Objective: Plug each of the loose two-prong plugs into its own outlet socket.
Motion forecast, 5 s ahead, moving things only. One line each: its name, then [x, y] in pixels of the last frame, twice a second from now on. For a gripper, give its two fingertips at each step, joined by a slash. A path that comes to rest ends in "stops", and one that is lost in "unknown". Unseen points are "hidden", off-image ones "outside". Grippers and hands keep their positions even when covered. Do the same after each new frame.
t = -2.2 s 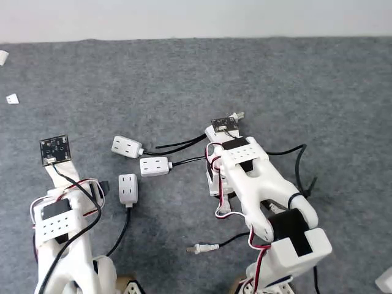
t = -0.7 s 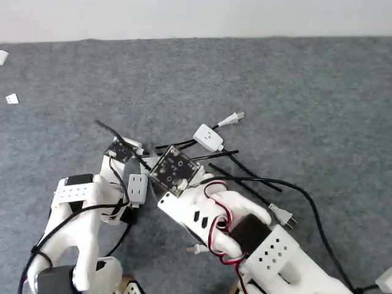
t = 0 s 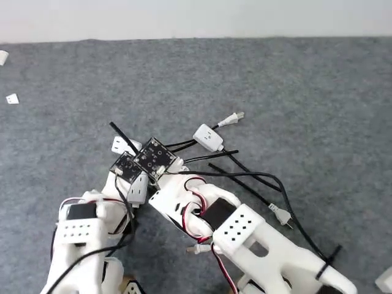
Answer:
white outlet socket with cord: [137, 191] [137, 191] [137, 191] [137, 191] [137, 191] [139, 190] [141, 187] [142, 186] [147, 187] [165, 186] [176, 185]
white two-prong plug with cord: [149, 171] [146, 171] [141, 170] [138, 170] [142, 170] [156, 169] [174, 169] [185, 169] [195, 164] [208, 163] [212, 165]
left gripper: [121, 216]/[137, 225] [110, 200]/[132, 201] [101, 194]/[123, 191] [95, 192]/[118, 186] [97, 193]/[122, 188] [107, 192]/[132, 191] [121, 191]/[145, 193] [131, 187]/[154, 190] [138, 183]/[159, 184] [156, 181]/[175, 182] [167, 181]/[186, 181]
right gripper: [154, 171]/[145, 178] [150, 166]/[141, 171] [145, 167]/[136, 173] [143, 168]/[133, 173] [147, 168]/[138, 173] [161, 168]/[152, 173] [179, 168]/[169, 173] [190, 168]/[180, 173] [199, 163]/[190, 167] [212, 163]/[203, 166] [217, 165]/[207, 168]

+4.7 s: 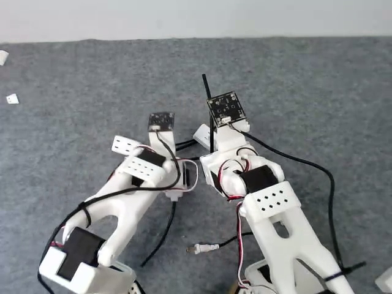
white outlet socket with cord: [175, 185] [178, 186] [151, 183] [174, 187] [181, 187] stops
white two-prong plug with cord: [212, 165] [212, 165] [201, 182] [200, 182] [202, 179] [195, 188] [188, 191] [188, 191] [187, 188] [183, 182] [182, 178]
left gripper: [165, 181]/[184, 181] [168, 181]/[187, 180] [141, 176]/[159, 176] [160, 178]/[173, 180] [165, 179]/[177, 182] [139, 171]/[152, 172] [148, 184]/[159, 188] [158, 212]/[167, 217] [142, 204]/[151, 207] [107, 165]/[115, 164] [107, 165]/[115, 164]
right gripper: [217, 165]/[207, 168] [217, 165]/[207, 168] [204, 177]/[195, 183] [203, 176]/[194, 183] [205, 174]/[196, 180] [198, 182]/[189, 188] [192, 187]/[183, 194] [192, 187]/[183, 194] [190, 184]/[182, 191] [187, 178]/[178, 184] [186, 175]/[177, 180]

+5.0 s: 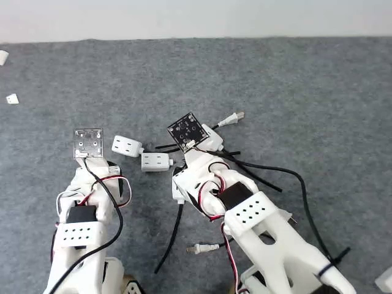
white outlet socket with cord: [181, 187] [181, 187] [182, 186] [181, 187] [180, 187] [180, 187] [180, 187] [181, 188] [178, 190] [175, 196] [209, 190]
white two-prong plug with cord: [182, 178] [183, 177] [183, 176] [182, 176] [181, 178] [181, 178] [180, 178] [180, 179] [175, 179] [160, 177] [188, 166]
right gripper: [186, 175]/[177, 180] [187, 173]/[178, 178] [187, 172]/[178, 178] [186, 172]/[177, 178] [185, 174]/[176, 180] [185, 174]/[176, 181] [185, 174]/[176, 181] [184, 175]/[175, 182] [179, 177]/[170, 184] [172, 178]/[164, 185] [204, 168]/[195, 173]

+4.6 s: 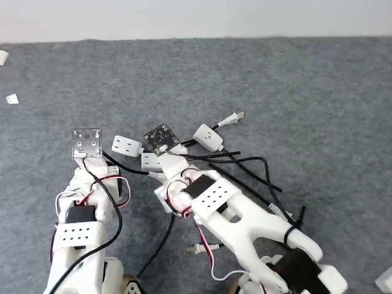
white outlet socket with cord: [174, 197] [217, 189] [261, 180] [307, 188] [359, 223] [368, 231] stops
white two-prong plug with cord: [157, 176] [195, 163] [234, 150] [281, 158] [342, 201] [354, 212] [355, 214] stops
white outlet socket with cord: [157, 162] [157, 162] [157, 162] [157, 162] [157, 162] [157, 161] [156, 161] [156, 161] [160, 169] [195, 186] [190, 184]
white two-prong plug with cord: [205, 248] [205, 248] [205, 248] [205, 248] [205, 248] [205, 248] [205, 248] [205, 248] [205, 248] [211, 280] [211, 280]
white outlet socket with cord: [127, 147] [127, 147] [127, 147] [127, 147] [127, 147] [127, 147] [127, 147] [127, 147] [127, 132] stops
left gripper: [105, 165]/[114, 164] [104, 163]/[113, 161] [103, 161]/[112, 158] [107, 163]/[119, 160] [117, 173]/[135, 168] [131, 173]/[147, 163] [146, 172]/[159, 155] [149, 171]/[161, 153] [156, 178]/[168, 164] [185, 196]/[204, 197] [180, 192]/[199, 194]
right gripper: [171, 178]/[162, 185] [212, 165]/[203, 170] [254, 152]/[244, 155] [301, 161]/[292, 161] [356, 203]/[348, 199] [344, 208]/[331, 205] [315, 204]/[296, 203] [308, 202]/[288, 202] [308, 202]/[288, 202] [308, 202]/[288, 202] [305, 198]/[286, 199]

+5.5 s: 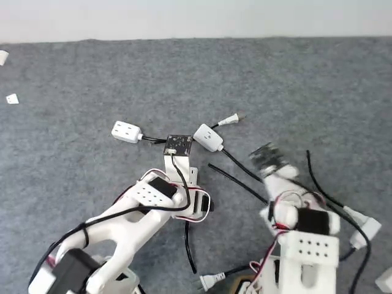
left gripper: [180, 202]/[213, 206] [178, 207]/[210, 213] [174, 204]/[207, 209] [171, 202]/[197, 205] [173, 209]/[189, 214] [178, 216]/[202, 227] [186, 230]/[211, 248] [203, 267]/[208, 289] [207, 269]/[211, 287] [212, 271]/[215, 285] [216, 250]/[221, 259]
right gripper: [285, 206]/[271, 216] [272, 218]/[269, 240] [275, 219]/[274, 245] [289, 211]/[280, 232] [296, 201]/[284, 220] [307, 192]/[298, 210] [319, 182]/[311, 199] [334, 170]/[320, 185] [338, 170]/[323, 183] [342, 170]/[326, 181] [344, 170]/[327, 180]

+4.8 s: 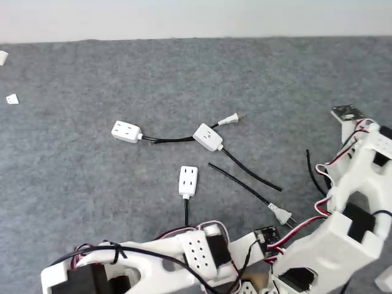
white two-prong plug with cord: hidden hidden [225, 183] [226, 186] [226, 188] [226, 190] [226, 190] [226, 190] [226, 190] [226, 186] [207, 180]
left gripper: [214, 273]/[217, 284] [219, 216]/[227, 221] [215, 183]/[231, 183] [198, 184]/[226, 183] [181, 186]/[221, 182] [162, 182]/[200, 178] [142, 168]/[155, 167] [140, 171]/[165, 165] [140, 171]/[165, 165] [140, 171]/[165, 165] [142, 180]/[162, 178]
right gripper: [344, 170]/[328, 180] [343, 170]/[326, 179] [334, 169]/[316, 176] [312, 166]/[292, 170] [291, 162]/[268, 164] [266, 164]/[242, 164] [238, 171]/[213, 172] [237, 175]/[212, 173] [232, 180]/[221, 181] [232, 176]/[221, 177] [210, 171]/[200, 175]

